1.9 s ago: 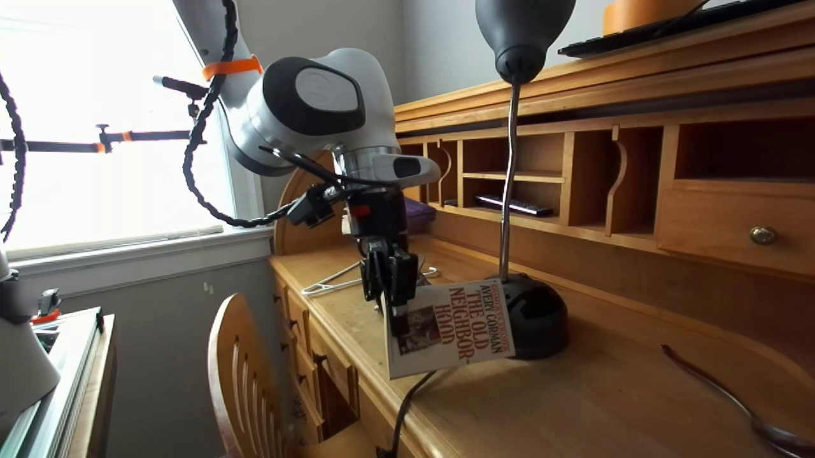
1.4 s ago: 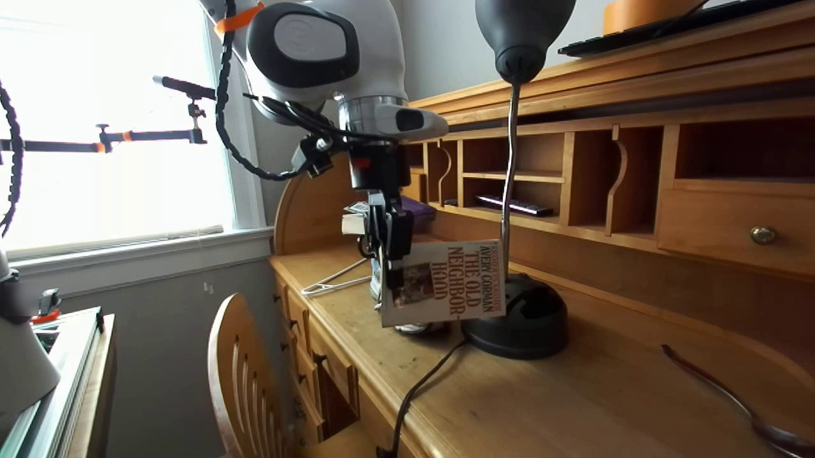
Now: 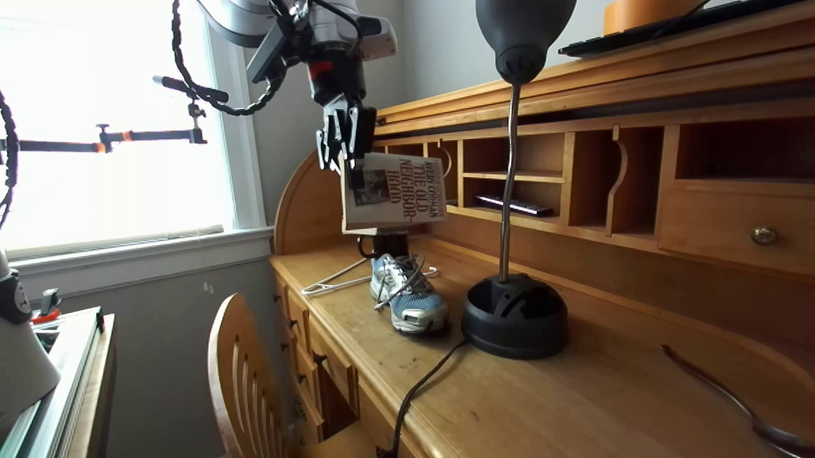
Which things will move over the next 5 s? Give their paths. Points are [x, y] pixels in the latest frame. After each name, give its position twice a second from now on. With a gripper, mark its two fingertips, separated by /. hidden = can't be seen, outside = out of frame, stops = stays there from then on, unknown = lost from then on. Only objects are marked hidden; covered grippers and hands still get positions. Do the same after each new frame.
white paperback book with red title: [393, 191] [386, 184] [390, 172] [390, 171] [387, 175] [383, 181] [379, 189] [379, 192] stops
gripper: [359, 190]/[352, 191] [361, 180]/[352, 185] [376, 167]/[367, 173] [378, 164]/[370, 171] [371, 170]/[363, 177] [369, 176]/[362, 183] [369, 183]/[362, 190] [368, 187]/[360, 194] [369, 190]/[361, 197] stops

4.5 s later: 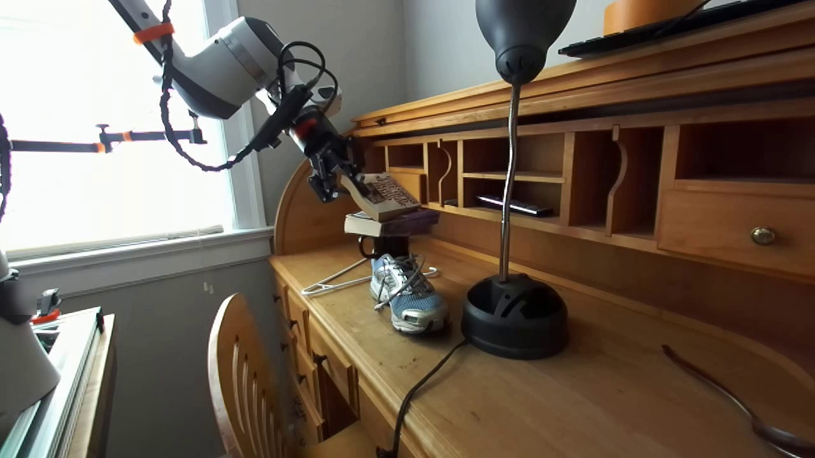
white paperback book with red title: [381, 196] [382, 198] [382, 199] [383, 200] [383, 201] [385, 205] [389, 209] stops
gripper: [368, 194]/[361, 201] [368, 196]/[361, 203] [367, 200]/[359, 207] [367, 201]/[360, 208] [367, 203]/[360, 209] [368, 204]/[358, 212] [373, 200]/[347, 222] [370, 197]/[341, 222] [354, 191]/[327, 211] [342, 170]/[320, 187] [325, 150]/[312, 162]

